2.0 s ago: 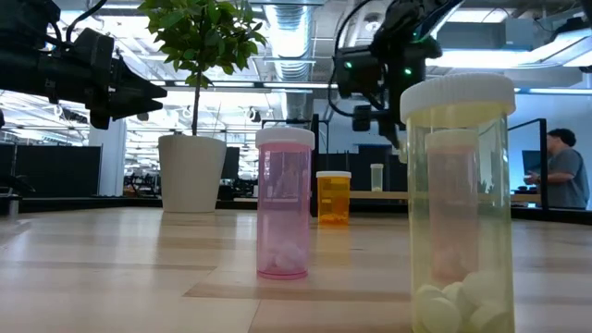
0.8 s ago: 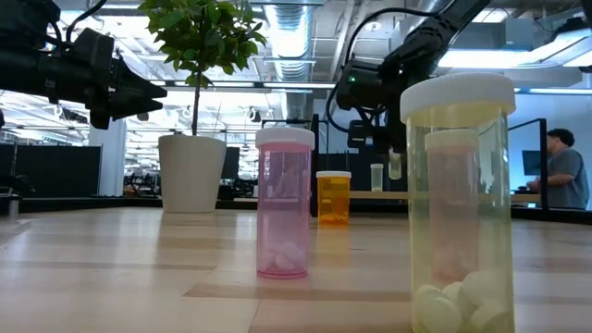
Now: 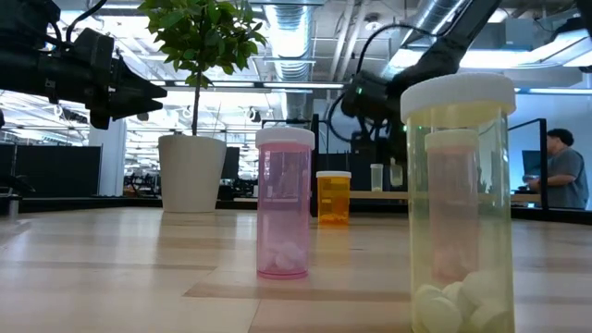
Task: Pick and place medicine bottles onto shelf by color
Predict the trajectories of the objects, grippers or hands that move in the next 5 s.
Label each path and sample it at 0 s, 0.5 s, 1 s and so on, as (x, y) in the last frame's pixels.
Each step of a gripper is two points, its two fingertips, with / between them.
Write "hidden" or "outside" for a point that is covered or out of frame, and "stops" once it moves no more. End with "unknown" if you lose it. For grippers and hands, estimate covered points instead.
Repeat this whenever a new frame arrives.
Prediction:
robot's right gripper: (390, 169)/(403, 170) (385, 176)/(399, 176) (386, 178)/(400, 179) (389, 178)/(402, 180) (388, 177)/(403, 178) (389, 174)/(404, 175) (388, 174)/(403, 175) (384, 178)/(399, 179) (382, 177)/(398, 178) (378, 177)/(400, 178) (378, 158)/(405, 160)

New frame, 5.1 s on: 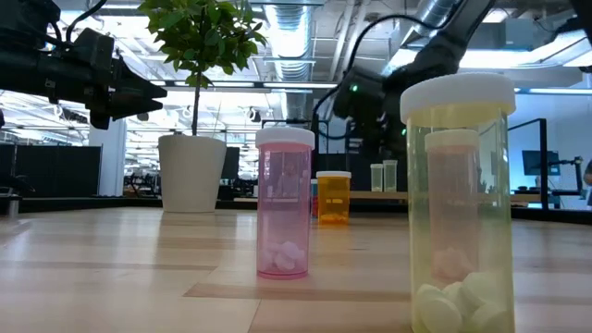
robot's right gripper: (379, 153)/(406, 155) (407, 131)/(435, 141) (481, 133)/(525, 140) (470, 63)/(483, 85) (469, 51)/(469, 68) (401, 91)/(408, 104) (371, 119)/(384, 127) (345, 130)/(361, 135) (322, 141)/(353, 146) (311, 160)/(365, 167) (303, 186)/(359, 193)

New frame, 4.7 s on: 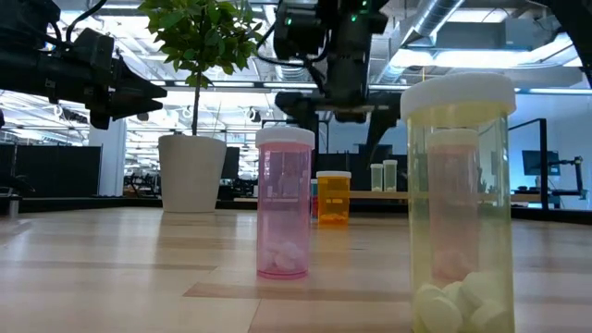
orange pill bottle: (333, 198) (333, 198) (331, 198) (352, 164) (403, 127) hidden (479, 148) (477, 156) (474, 165) (474, 168) (474, 171)
robot's right gripper: (306, 169)/(362, 177) (303, 190)/(355, 197) (311, 191)/(343, 195) (327, 177)/(360, 180) (389, 129)/(418, 127) (448, 140)/(477, 138) (487, 156)/(510, 155) (485, 166)/(500, 166) (481, 175)/(490, 177) (483, 175)/(490, 177) (486, 175)/(492, 179)

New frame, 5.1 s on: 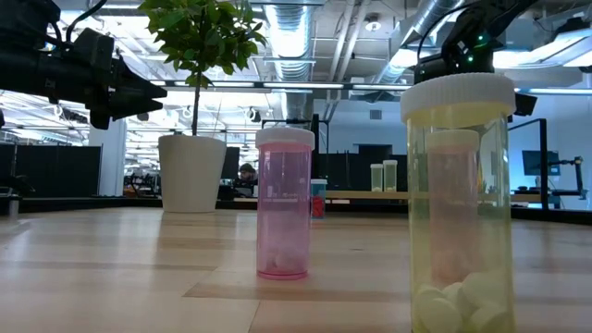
robot's right gripper: (487, 176)/(492, 179) (489, 176)/(496, 179) (490, 176)/(497, 179) (491, 176)/(500, 179) (491, 177)/(502, 179) (483, 170)/(500, 174) (450, 133)/(480, 135) (382, 120)/(418, 126) (328, 118)/(364, 128) (293, 130)/(331, 143) (294, 168)/(333, 175)

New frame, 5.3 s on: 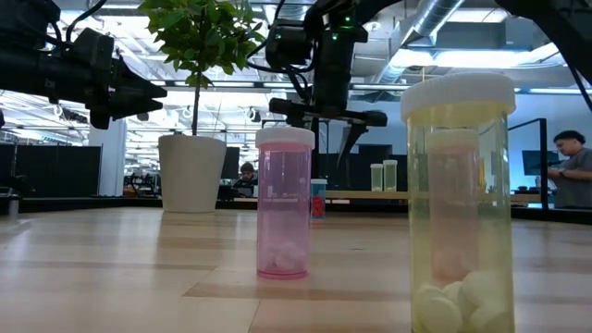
blue bottle with red pills: (317, 198) (317, 198) (317, 198) (317, 198) (319, 198) (331, 187) (348, 155) hidden hidden (400, 153) (399, 171)
robot's right gripper: (298, 169)/(337, 176) (297, 165)/(336, 171) (295, 190)/(335, 193) (301, 198)/(335, 200) (309, 199)/(329, 200) (320, 199)/(339, 200) (353, 144)/(371, 144) (403, 125)/(419, 124) (411, 145)/(424, 146) (398, 159)/(410, 160) (397, 176)/(410, 176)

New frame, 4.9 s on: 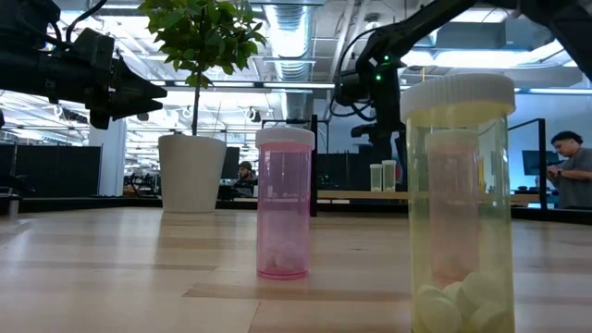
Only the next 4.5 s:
robot's right gripper: (396, 173)/(409, 173) (399, 182)/(411, 182) (400, 181)/(412, 182) (398, 181)/(415, 181) (397, 163)/(418, 162) (386, 115)/(411, 114) (434, 96)/(473, 96) (463, 98)/(534, 103) (442, 51)/(585, 59) (409, 90)/(543, 103)

